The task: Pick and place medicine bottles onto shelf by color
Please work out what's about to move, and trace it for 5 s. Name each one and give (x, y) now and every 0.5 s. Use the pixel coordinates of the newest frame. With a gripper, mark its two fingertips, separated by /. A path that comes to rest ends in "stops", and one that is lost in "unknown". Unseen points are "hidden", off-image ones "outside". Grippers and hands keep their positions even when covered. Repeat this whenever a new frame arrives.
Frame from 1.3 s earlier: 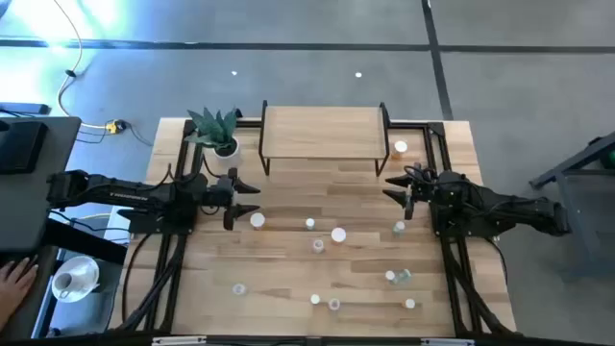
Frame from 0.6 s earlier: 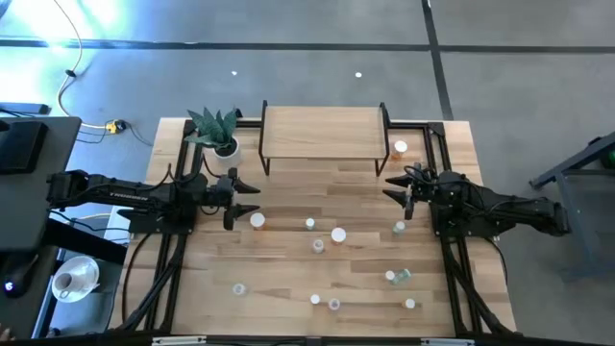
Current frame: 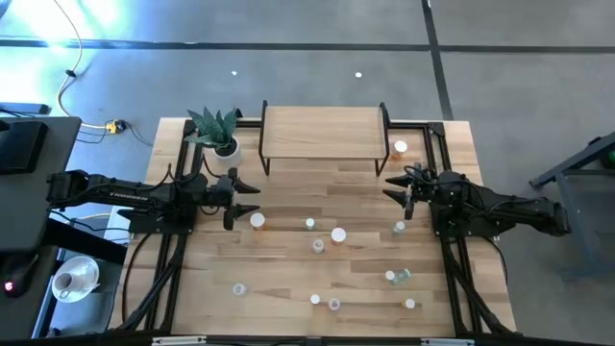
robot's left gripper: (261, 193)/(260, 207) (261, 193)/(260, 207) (261, 193)/(260, 207) (261, 193)/(260, 207) (261, 193)/(260, 207) (261, 193)/(260, 207) (260, 191)/(261, 204) (263, 194)/(263, 209) (249, 202)/(252, 217) (237, 204)/(243, 225) (240, 213)/(246, 233)

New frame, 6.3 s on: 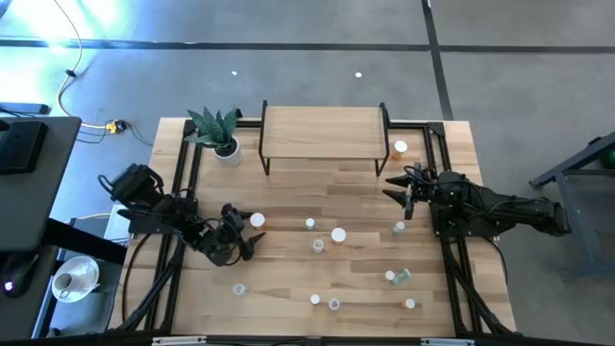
large orange pill bottle with white cap: (258, 221) (258, 221) (262, 214) (273, 196) (283, 178) (284, 150) (282, 120) (281, 111) (282, 108) (290, 107) (290, 111)
robot's left gripper: (256, 214)/(266, 232) (259, 215)/(266, 228) (260, 217)/(265, 226) (270, 215)/(275, 224) (287, 177)/(294, 186) (286, 122)/(295, 129) (280, 115)/(290, 119) (275, 112)/(285, 116) (277, 104)/(287, 109) (287, 109)/(297, 114) (283, 112)/(293, 116)

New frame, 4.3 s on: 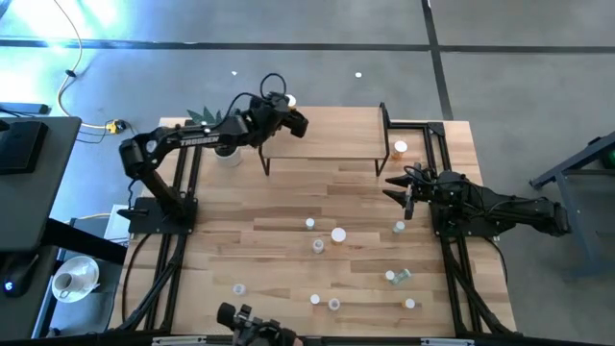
robot's left gripper: (284, 105)/(294, 110) (284, 112)/(293, 116) (281, 113)/(293, 117) (279, 109)/(293, 114) (278, 100)/(292, 105) (295, 111)/(308, 119) (296, 115)/(310, 122) (291, 110)/(305, 117) (292, 109)/(305, 116) (276, 105)/(289, 115) (270, 138)/(281, 148)

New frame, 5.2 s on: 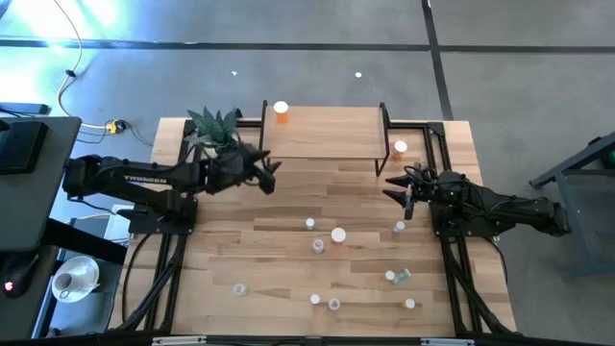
robot's left gripper: (271, 153)/(281, 162) (270, 172)/(278, 184) stops
robot's right gripper: (382, 190)/(385, 181) (382, 190)/(385, 181) (387, 178)/(388, 169) (385, 169)/(386, 158) (354, 181)/(354, 170) (328, 205)/(326, 193) (310, 218)/(307, 207) (310, 226)/(306, 216) stops

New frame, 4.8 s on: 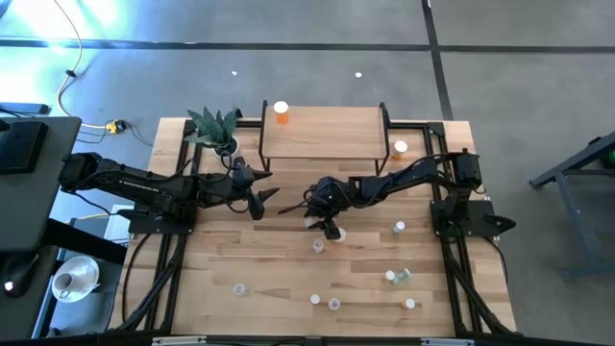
small green bottle with white cap: (309, 223) (309, 210) (322, 172) (350, 119) (374, 105) (371, 111) (370, 115) stops
robot's left gripper: (273, 175)/(279, 189) (273, 175)/(279, 189) (272, 175)/(279, 189) (272, 175)/(279, 189) (272, 175)/(279, 189) (273, 175)/(279, 189) (273, 175)/(279, 189) (273, 175)/(279, 189) (274, 178)/(279, 192) (285, 191)/(289, 206) (298, 214)/(300, 229)
robot's right gripper: (308, 229)/(305, 218) (308, 224)/(306, 219) (313, 176)/(312, 170) (354, 102)/(359, 96) (369, 104)/(374, 101) (365, 114)/(370, 111) (366, 116)/(371, 112) (365, 113)/(374, 107) (364, 128)/(372, 120) (355, 157)/(361, 148) (353, 156)/(359, 147)

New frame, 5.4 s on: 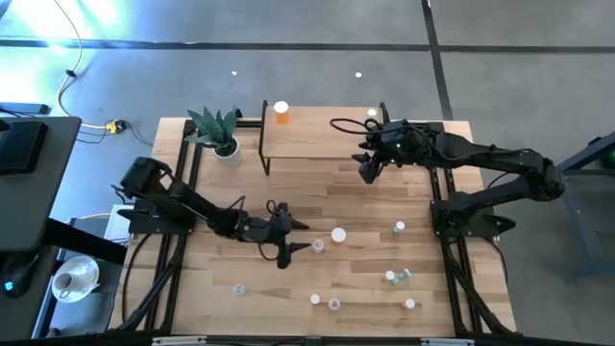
small pale pink bottle with white cap: (318, 246) (318, 246) (318, 246) (318, 246) (318, 246) (318, 246) (314, 206) (309, 156) (306, 124) (306, 118) (307, 114)
robot's left gripper: (310, 229)/(311, 244) (319, 234)/(320, 250) (320, 233)/(320, 249) (319, 235)/(320, 251) (319, 237)/(320, 251) (319, 240)/(319, 249) (319, 237)/(319, 246) (313, 173)/(315, 182) (304, 112)/(309, 119) (307, 114)/(312, 120) (306, 107)/(311, 112)

